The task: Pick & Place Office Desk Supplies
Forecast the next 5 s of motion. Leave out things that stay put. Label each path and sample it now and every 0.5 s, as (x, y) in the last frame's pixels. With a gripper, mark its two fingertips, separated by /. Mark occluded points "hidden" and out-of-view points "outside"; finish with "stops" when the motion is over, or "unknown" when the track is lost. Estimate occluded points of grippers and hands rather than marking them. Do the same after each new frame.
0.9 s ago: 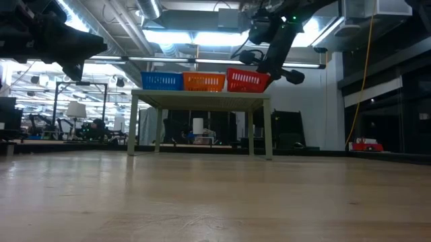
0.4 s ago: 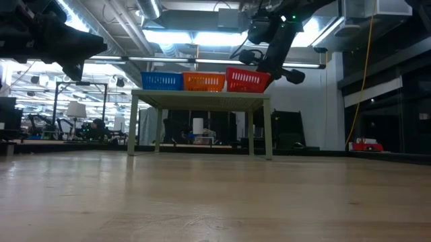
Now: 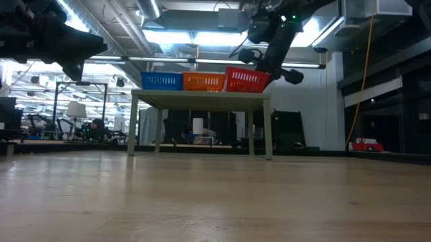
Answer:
red plastic basket: (246, 81) (243, 83) (238, 84) stops
robot's right gripper: (257, 95)/(257, 95) (250, 91)/(257, 95) (250, 75)/(258, 80) (258, 73)/(266, 77) outside outside outside outside outside outside outside

